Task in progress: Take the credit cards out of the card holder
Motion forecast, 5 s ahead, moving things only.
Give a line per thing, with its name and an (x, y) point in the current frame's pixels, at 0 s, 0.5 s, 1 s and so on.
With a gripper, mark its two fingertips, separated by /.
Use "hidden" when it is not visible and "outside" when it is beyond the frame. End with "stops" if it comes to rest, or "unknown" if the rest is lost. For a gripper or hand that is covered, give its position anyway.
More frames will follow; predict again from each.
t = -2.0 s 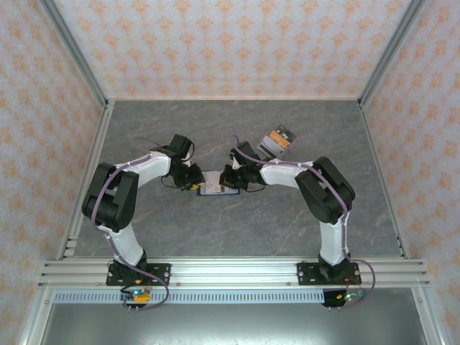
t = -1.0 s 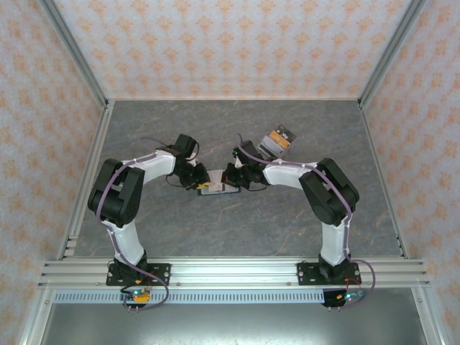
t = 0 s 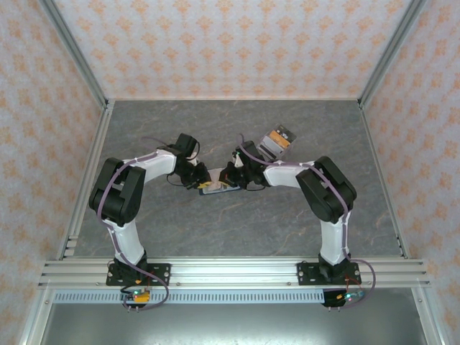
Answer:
pale pink patterned card: (215, 180) (248, 150) (271, 135) (275, 140) (274, 145) (272, 149) hidden (272, 149) stops
robot's left gripper: (207, 185)/(209, 183) (203, 184)/(211, 180) (177, 174)/(196, 164) (171, 172)/(194, 163) (172, 172)/(194, 163) (172, 174)/(194, 164) (172, 180)/(194, 170) (187, 181)/(206, 170) (191, 181)/(209, 169) (194, 182)/(211, 169) (195, 183)/(212, 170)
robot's right gripper: (220, 180)/(220, 180) (242, 166)/(242, 166) (276, 135)/(276, 135) (279, 139)/(279, 139) (277, 144)/(277, 144) (273, 141)/(282, 136) (249, 156)/(262, 157) (224, 174)/(233, 178) (228, 176)/(238, 180) (224, 178)/(232, 181) (214, 175)/(220, 178)

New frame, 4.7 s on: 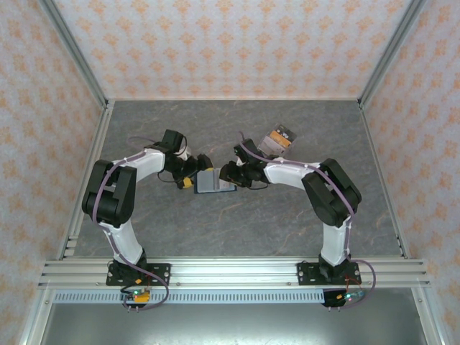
pale pink patterned card: (225, 179) (217, 179) (210, 180) (207, 180) (206, 180) (208, 180) (211, 179) (213, 178) stops
robot's left gripper: (194, 183)/(211, 170) (194, 182)/(211, 169) (179, 174)/(199, 162) (184, 175)/(201, 164) (184, 172)/(196, 164) (198, 173)/(201, 170) (205, 178)/(206, 177) stops
robot's right gripper: (222, 177)/(229, 180) (211, 172)/(217, 176) (209, 176)/(215, 178) (221, 172)/(231, 173) (211, 184)/(223, 182) (217, 184)/(225, 183) (220, 181)/(227, 181) (228, 173)/(238, 174) (219, 171)/(233, 171) (212, 183)/(224, 181) (216, 182)/(226, 179)

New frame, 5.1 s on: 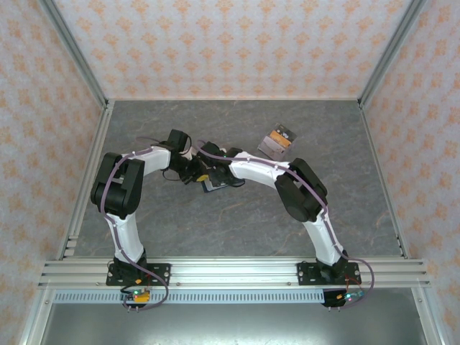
pale pink patterned card: (214, 178) (215, 176) (213, 176) (214, 176) (215, 176) (221, 180) stops
robot's left gripper: (207, 177)/(207, 177) (207, 177)/(207, 177) (204, 174)/(209, 170) (198, 174)/(203, 169) (197, 178)/(202, 173) (204, 181)/(208, 178) (209, 182)/(211, 180) (210, 183)/(211, 182) (210, 184)/(211, 183) (210, 183)/(211, 183) (213, 177)/(214, 176)
robot's right gripper: (218, 180)/(227, 178) (234, 170)/(246, 169) (224, 161)/(234, 162) (221, 174)/(227, 174) (229, 176)/(236, 178) (229, 179)/(235, 182) (227, 173)/(231, 174) (226, 176)/(230, 178) (225, 176)/(226, 176) (230, 175)/(230, 175) (230, 174)/(230, 174)

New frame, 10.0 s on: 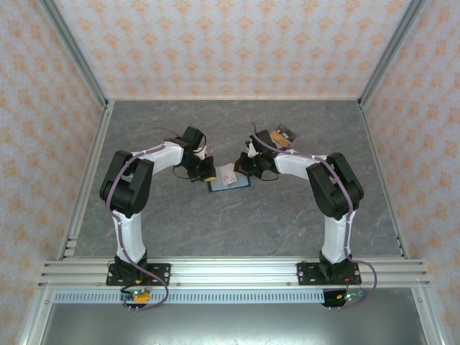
pale pink patterned card: (228, 174) (227, 174) (226, 175) (252, 150) (274, 144) (273, 146) stops
robot's left gripper: (214, 178)/(214, 178) (214, 178)/(214, 178) (214, 178)/(214, 178) (205, 174)/(216, 169) (185, 168)/(206, 160) (183, 168)/(205, 158) (183, 168)/(205, 159) (174, 172)/(196, 162) (168, 177)/(190, 166) (185, 175)/(199, 166) (204, 181)/(211, 176)
robot's right gripper: (235, 170)/(235, 170) (229, 171)/(235, 173) (232, 172)/(232, 172) (255, 147)/(255, 147) (277, 131)/(277, 131) (275, 139)/(275, 139) (271, 141)/(277, 137) (255, 149)/(265, 147) (220, 179)/(234, 178) (221, 180)/(233, 178) (227, 181)/(235, 180)

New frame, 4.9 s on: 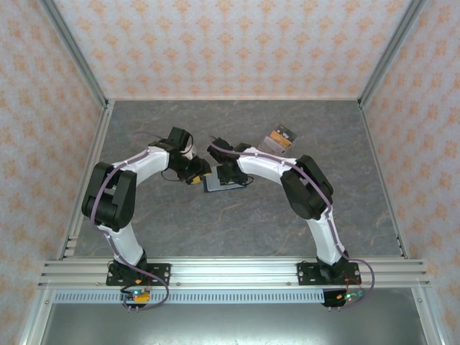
robot's left gripper: (202, 179)/(210, 174) (207, 181)/(214, 177) (209, 182)/(215, 178) (214, 179)/(219, 175) (216, 176)/(217, 176) (221, 174)/(228, 168) (221, 170)/(226, 166) (216, 176)/(220, 173) (215, 177)/(218, 174) (214, 178)/(217, 176) (210, 176)/(213, 174)
robot's right gripper: (226, 181)/(235, 180) (228, 181)/(235, 180) (227, 181)/(235, 180) (228, 180)/(235, 180) (228, 180)/(237, 180) (238, 170)/(248, 172) (237, 166)/(244, 167) (230, 175)/(237, 176) (229, 178)/(236, 179) (224, 177)/(231, 178) (228, 176)/(235, 176)

